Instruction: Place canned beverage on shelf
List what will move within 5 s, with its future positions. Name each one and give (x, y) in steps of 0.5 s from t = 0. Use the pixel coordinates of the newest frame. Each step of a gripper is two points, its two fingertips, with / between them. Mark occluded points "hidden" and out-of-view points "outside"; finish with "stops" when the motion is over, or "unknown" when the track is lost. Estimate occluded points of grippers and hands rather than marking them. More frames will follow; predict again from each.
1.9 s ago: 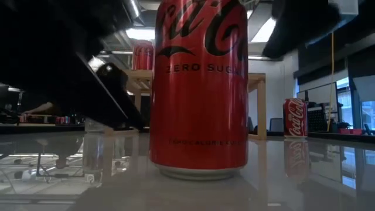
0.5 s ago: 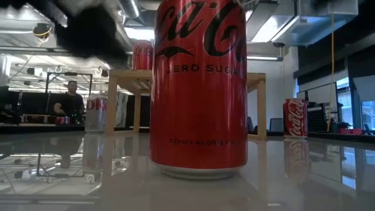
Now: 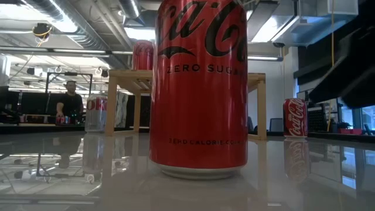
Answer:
red Coca-Cola Zero Sugar can: (199, 82) (199, 82) (171, 49) (144, 16) (133, 10) (134, 21) (136, 43) (136, 48) stops
robot's left gripper: outside (220, 27)/outside (211, 67)/(216, 16) (187, 2)/outside outside (140, 19)/(138, 11) (140, 42)/(139, 36) (141, 48)/(140, 40) (140, 49)/(140, 42) (140, 49)/(141, 41) (142, 44)/(144, 34)
robot's right gripper: (335, 102)/(307, 99) (337, 110)/(308, 105) (336, 110)/(308, 105) (329, 110)/(304, 104) (317, 110)/(295, 106) (300, 99)/(287, 96) (271, 114)/(268, 101) (270, 116)/(266, 100) (270, 115)/(265, 100) (266, 119)/(262, 103) (266, 119)/(262, 103)

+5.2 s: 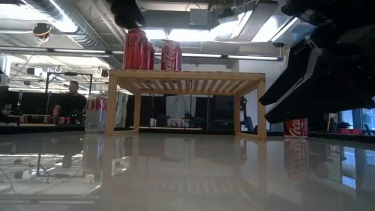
red Star Wars Coca-Cola can: (295, 118) (295, 118) (295, 118) (295, 118) (295, 118) (293, 118) (292, 118) (282, 100) (257, 58) (233, 16) (189, 70)
robot's left gripper: (143, 34)/(146, 23) outside (133, 7)/outside (145, 24)/(143, 7) (136, 65)/(134, 54) (136, 65)/(132, 52) (138, 63)/(134, 48) (138, 59)/(130, 42) (133, 58)/(122, 36) (131, 56)/(122, 35) (124, 63)/(119, 45)
robot's right gripper: (265, 118)/(260, 102) (278, 35)/(277, 38) (275, 41)/(287, 47) (274, 69)/(292, 68) (281, 88)/(300, 85) (286, 108)/(306, 105) (284, 114)/(298, 113) (283, 93)/(297, 93) (270, 39)/(281, 44) (232, 3)/(238, 15) (197, 4)/(203, 13)

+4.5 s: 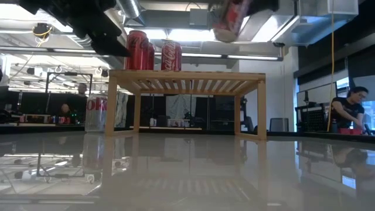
red Star Wars Coca-Cola can: (233, 16) (189, 70) (144, 123) hidden hidden hidden hidden hidden hidden hidden hidden
robot's left gripper: (131, 56)/(122, 35) (124, 63)/(119, 45) (120, 62)/(112, 42) (111, 72)/(98, 49) (83, 84)/(58, 51) (61, 61)/(10, 28) (49, 57)/(8, 14) outside outside outside outside
robot's right gripper: (232, 3)/(238, 15) (197, 4)/(203, 13) (188, 21)/(192, 25) (185, 14)/(190, 24) (174, 8)/(177, 26) (174, 43)/(172, 55) (180, 65)/(178, 75) (180, 66)/(179, 76) (182, 69)/(181, 79) stops

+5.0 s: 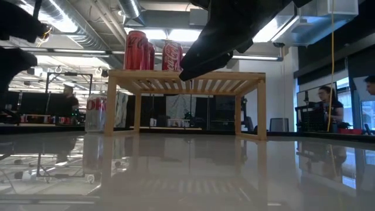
red Star Wars Coca-Cola can: hidden hidden (0, 118) (1, 119) (6, 114) (37, 77) (80, 59) (102, 67) (116, 98) stops
robot's left gripper: outside outside outside outside outside (65, 78)/(52, 80) (114, 60)/(108, 50) (126, 73)/(121, 61) (138, 99)/(136, 93) (141, 100)/(138, 95) (139, 105)/(135, 101)
robot's right gripper: (181, 68)/(181, 79) (182, 70)/(183, 80) (187, 75)/(187, 85) (186, 75)/(187, 84) (185, 74)/(186, 84) (187, 76)/(188, 86) (191, 80)/(190, 88) (191, 87)/(189, 94) (191, 89)/(189, 95) (178, 76)/(177, 83) (179, 76)/(177, 83)

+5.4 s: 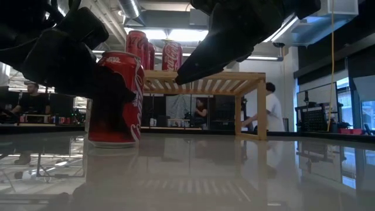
red Star Wars Coca-Cola can: (116, 100) (112, 99) (110, 98) (112, 98) (114, 97) (117, 98) (123, 99) (129, 99) (134, 100) (132, 100) (129, 100)
robot's left gripper: (140, 103)/(136, 98) (126, 90)/(106, 76) (102, 85)/(59, 56) (82, 84)/(29, 44) (99, 112)/(83, 93) (106, 113)/(103, 97) (108, 109)/(110, 95) (108, 109)/(111, 95) (104, 111)/(109, 98) (92, 125)/(87, 110) (109, 107)/(107, 92)
robot's right gripper: (179, 76)/(177, 83) (179, 76)/(177, 83) (183, 81)/(180, 87) (175, 92)/(183, 93) (141, 81)/(156, 85) (141, 85)/(156, 88) (142, 87)/(158, 90) (150, 96)/(165, 95) (162, 97)/(171, 102) (165, 100)/(177, 98) (149, 89)/(162, 91)

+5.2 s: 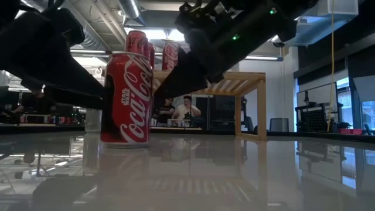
robot's left gripper: (107, 109)/(106, 96) (100, 115)/(98, 107) (104, 102)/(103, 95) (104, 97)/(106, 88) (104, 96)/(105, 88) (104, 96)/(105, 89) (104, 96)/(105, 89) (104, 96)/(105, 88) (103, 98)/(103, 90) stops
robot's right gripper: (156, 97)/(167, 97) (168, 95)/(178, 93) (153, 87)/(166, 89) (175, 76)/(184, 80) (132, 14)/(146, 39) (123, 26)/(138, 48) (116, 48)/(132, 66) (116, 66)/(133, 80) (115, 65)/(133, 79) (114, 63)/(131, 78) (115, 70)/(135, 84)

